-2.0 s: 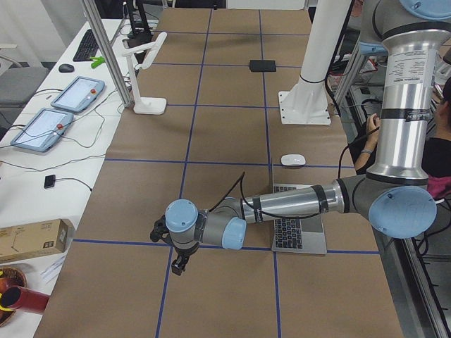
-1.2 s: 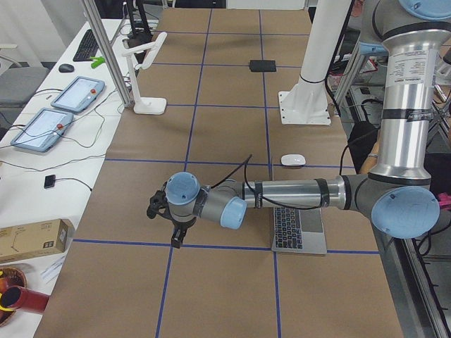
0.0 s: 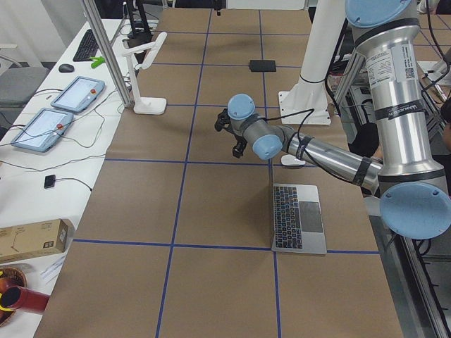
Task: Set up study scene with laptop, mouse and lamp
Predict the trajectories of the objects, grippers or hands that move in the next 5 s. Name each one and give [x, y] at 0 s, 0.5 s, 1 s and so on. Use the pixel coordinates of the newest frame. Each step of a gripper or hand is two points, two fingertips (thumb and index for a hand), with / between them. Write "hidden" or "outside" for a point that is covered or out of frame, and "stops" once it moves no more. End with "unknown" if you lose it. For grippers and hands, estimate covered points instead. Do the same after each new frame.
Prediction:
hand on the left: outside outside [390, 132]/[389, 127] [397, 131]/[393, 126] [399, 131]/[396, 126] [401, 131]/[397, 127] stops
robot's left gripper: [240, 155]/[250, 137] [248, 155]/[264, 141] [254, 160]/[270, 147] [264, 162]/[280, 147] [263, 159]/[280, 146] [263, 163]/[280, 150] [264, 167]/[282, 155] [262, 170]/[282, 160] [262, 170]/[281, 163] [262, 173]/[282, 167] [266, 174]/[280, 170]

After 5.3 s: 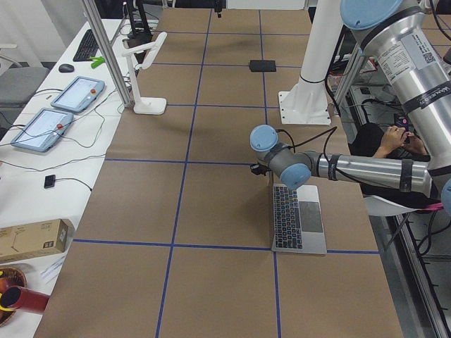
grey laptop: [297, 218] [297, 217] [297, 216] [297, 215] [288, 208] [279, 201] [261, 185] [236, 163] [221, 142] [215, 131] [212, 127]
robot's left gripper: [265, 174]/[278, 171] [263, 174]/[274, 172] [267, 174]/[269, 174] [266, 174]/[267, 174] [261, 171]/[262, 171] [254, 163]/[255, 163] [238, 145]/[239, 145] [216, 118]/[217, 118] [206, 92]/[207, 93] [204, 78]/[205, 78] [199, 80]/[200, 80]

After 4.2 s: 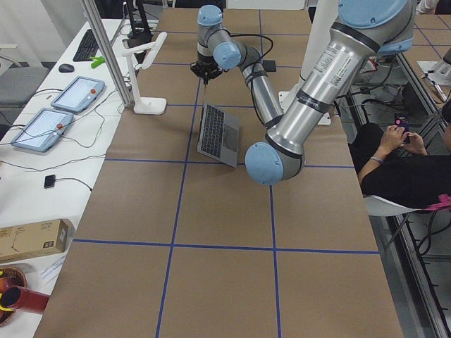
grey laptop: [217, 134] [214, 130] [210, 126] [207, 124] [204, 124] [201, 124] [202, 125] [202, 125] [200, 125] stops
robot's left gripper: [205, 84]/[206, 84] [203, 77]/[204, 77] [197, 80]/[198, 80] [192, 78]/[193, 79] [188, 81]/[189, 82] [187, 82]/[188, 82] [189, 83]/[190, 83] [190, 84]/[191, 84] [188, 84]/[193, 85] [184, 85]/[197, 87] [181, 103]/[200, 102]

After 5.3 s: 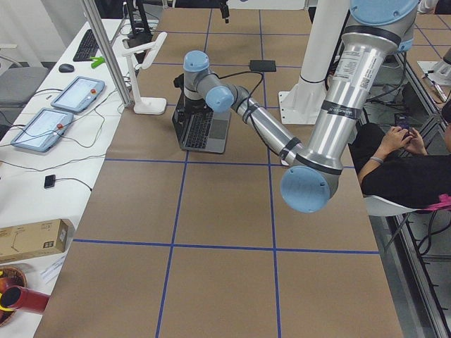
robot's left gripper: [184, 126]/[203, 120] [196, 160]/[208, 145] [206, 177]/[212, 160] [208, 189]/[213, 170] [210, 190]/[216, 172] [211, 191]/[217, 172] stops
robot's right gripper: [227, 23]/[224, 18] [238, 38]/[236, 34] [248, 49]/[247, 45] [255, 54]/[254, 49] [259, 57]/[258, 52] [260, 61]/[259, 57] [262, 61]/[261, 58] [262, 60]/[262, 59] stops

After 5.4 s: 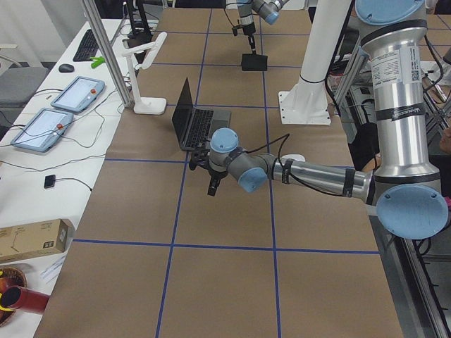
black mouse pad: [254, 63] [239, 60] [225, 60] [213, 63] [204, 68] [204, 79] [204, 90] stops
robot's left gripper: [212, 193]/[219, 174] [215, 191]/[221, 172] [216, 189]/[220, 169] [218, 188]/[219, 168] [218, 188]/[219, 168] [218, 188]/[220, 168] [220, 186]/[221, 166] [236, 168]/[235, 150] [261, 157]/[261, 141] [277, 162]/[277, 147] [287, 163]/[286, 148]
robot's right gripper: [254, 54]/[254, 54] [240, 52]/[240, 52] [224, 50]/[224, 50] [211, 54]/[211, 54] [205, 57]/[205, 57] [205, 59]/[204, 55] [205, 58]/[204, 50] [207, 47]/[206, 40] stops

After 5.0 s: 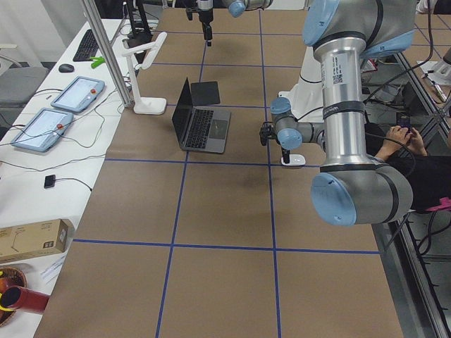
white computer mouse: [293, 160] [293, 160] [293, 160] [293, 160] [293, 159] [293, 159] [282, 145] [270, 129] [257, 113] [241, 103] [225, 93]
robot's left gripper: [287, 163]/[286, 148] [286, 165]/[286, 151] [288, 166]/[287, 152] [291, 166]/[291, 153] [293, 167]/[292, 155] [293, 165]/[293, 156] [292, 160]/[292, 150] [279, 147]/[279, 137] [259, 121]/[259, 112] [234, 106]/[236, 97] [221, 97]/[222, 89]
robot's right gripper: [208, 46]/[206, 40] [209, 47]/[206, 41] [209, 47]/[206, 41] [210, 47]/[207, 41] [210, 47]/[207, 41] [210, 48]/[207, 41] [210, 48]/[207, 41] [208, 45]/[205, 39] [205, 37]/[202, 30] [204, 33]/[203, 26] [204, 32]/[203, 24]

